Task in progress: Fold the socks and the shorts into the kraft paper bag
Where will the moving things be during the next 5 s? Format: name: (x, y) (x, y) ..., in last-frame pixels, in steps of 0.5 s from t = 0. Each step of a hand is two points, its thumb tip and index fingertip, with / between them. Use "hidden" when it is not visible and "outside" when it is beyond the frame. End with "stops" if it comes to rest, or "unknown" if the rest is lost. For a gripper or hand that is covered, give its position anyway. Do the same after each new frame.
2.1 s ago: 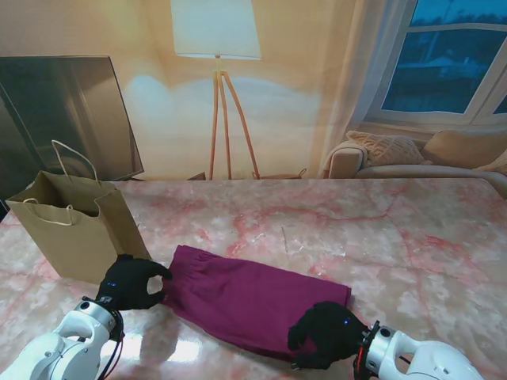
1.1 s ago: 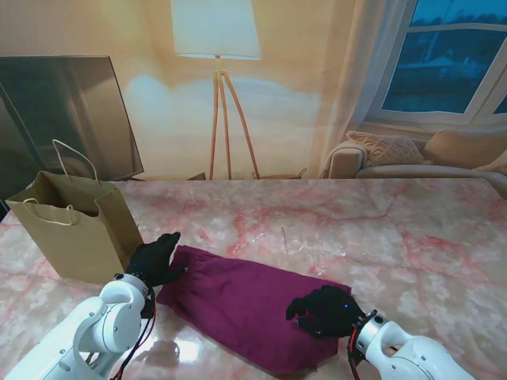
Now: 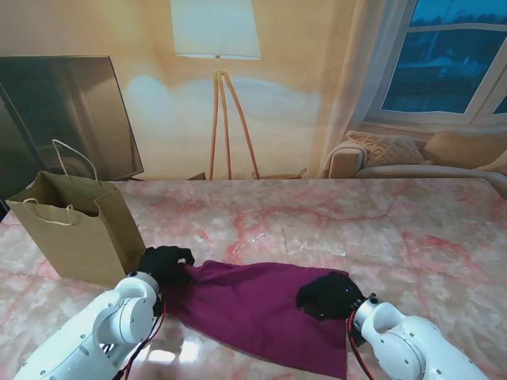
purple shorts: (260, 311) (263, 308) (257, 301) (250, 295) (248, 292) (255, 293) (263, 295) (267, 296) stops
left hand: (192, 279)/(192, 261) (195, 270)/(192, 255) (190, 261)/(188, 246) (195, 256)/(193, 241) (210, 254)/(207, 240) (243, 257)/(236, 244) (261, 256)/(253, 243) (262, 251)/(255, 238) (255, 246)/(252, 231) (249, 241)/(249, 224) (247, 248)/(247, 223)
right hand: (303, 310)/(299, 306) (303, 306)/(297, 301) (296, 304)/(288, 299) (279, 300)/(273, 295) (269, 297)/(263, 291) (269, 299)/(264, 288) (276, 301)/(270, 284) (282, 295)/(277, 275) (284, 284)/(281, 262) (286, 274)/(285, 249) (279, 275)/(279, 244)

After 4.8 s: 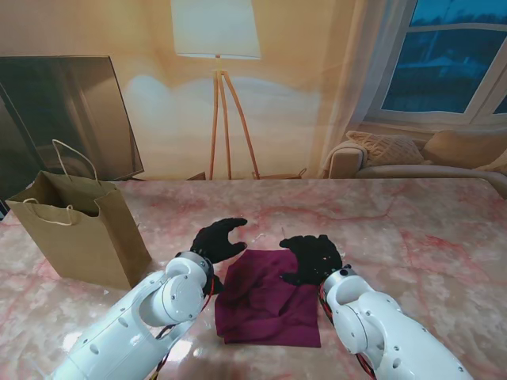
purple shorts: (269, 298) (269, 298) (269, 298) (269, 297) (267, 295) (260, 290) (254, 286) (251, 284) (246, 273) (242, 282) (242, 287)
left hand: (245, 245)/(246, 222) (250, 253)/(250, 224) (252, 259)/(251, 230) (253, 257)/(253, 238) (250, 253)/(248, 241) (237, 250)/(236, 232) (229, 250)/(228, 225) (229, 255)/(226, 228) (221, 243)/(224, 231) (216, 259)/(221, 245) (211, 289)/(219, 274)
right hand: (281, 276)/(280, 244) (276, 274)/(276, 244) (280, 275)/(279, 237) (282, 272)/(279, 244) (279, 269)/(274, 248) (267, 263)/(263, 244) (259, 259)/(254, 241) (255, 256)/(250, 240) (254, 249)/(248, 234) (256, 269)/(246, 256) (257, 301)/(244, 291)

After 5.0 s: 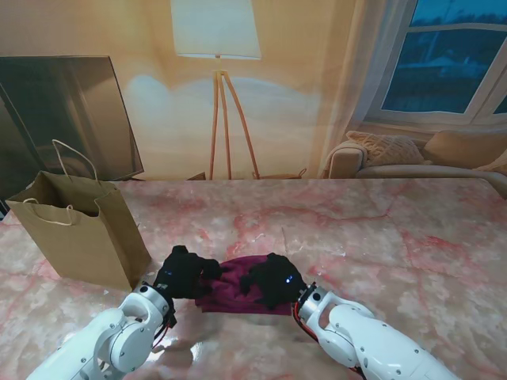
purple shorts: (242, 287) (243, 291) (243, 293) (244, 295) (242, 298) (237, 299) (233, 286) (216, 253) (193, 211) (142, 174) (86, 154)
left hand: (211, 289)/(219, 274) (217, 290)/(214, 280) (220, 276)/(217, 261) (228, 280)/(227, 254) (232, 300)/(231, 270) (223, 296)/(226, 270) (216, 279)/(219, 257) (198, 248)/(199, 224) (172, 209)/(172, 181) (118, 172)/(115, 140) (61, 151)/(53, 118)
right hand: (257, 301)/(244, 291) (253, 321)/(248, 306) (257, 317)/(256, 302) (263, 306)/(262, 293) (264, 304)/(263, 293) (265, 302)/(265, 291) (271, 293)/(273, 284) (277, 287)/(279, 278) (281, 284)/(283, 274) stops

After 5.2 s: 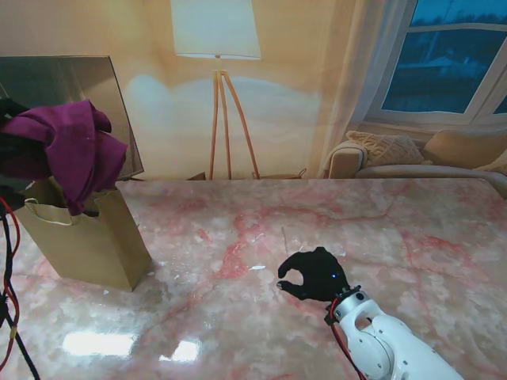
purple shorts: (67, 150) (68, 148) (68, 146) (62, 169) (63, 188) (62, 196) (68, 195) (73, 193) (77, 196) (77, 200) (76, 211)
left hand: (42, 146)/(32, 113) (45, 144)/(35, 112) (49, 143)/(38, 112) (44, 166)/(37, 137) (44, 186)/(41, 160) (52, 195)/(51, 173) (65, 195)/(57, 177) (79, 194)/(62, 181) (87, 199)/(68, 184) (87, 198)/(71, 184) (91, 190)/(72, 182)
right hand: (279, 284)/(280, 276) (277, 286)/(278, 278) (274, 288)/(276, 280) (271, 286)/(272, 279) (270, 287)/(271, 280) (269, 287)/(271, 281) (269, 287)/(271, 281) (269, 287)/(271, 281) (269, 285)/(271, 278) stops

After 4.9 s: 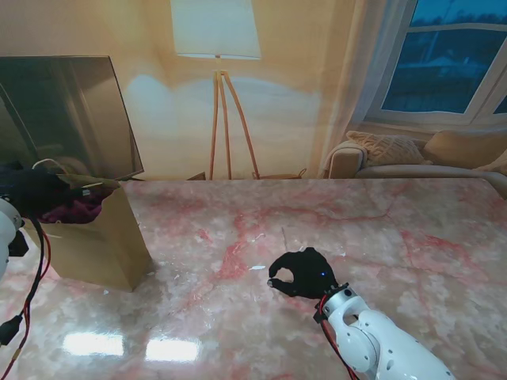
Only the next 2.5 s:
left hand: (89, 192)/(69, 184) (101, 181)/(91, 171) (126, 170)/(118, 155) (186, 205)/(179, 181) (208, 236)/(204, 213) (212, 247)/(207, 224)
right hand: (269, 283)/(271, 276) (269, 279)/(272, 272) (274, 271)/(276, 264) (281, 259)/(280, 238) (291, 255)/(290, 232) (293, 260)/(292, 237)

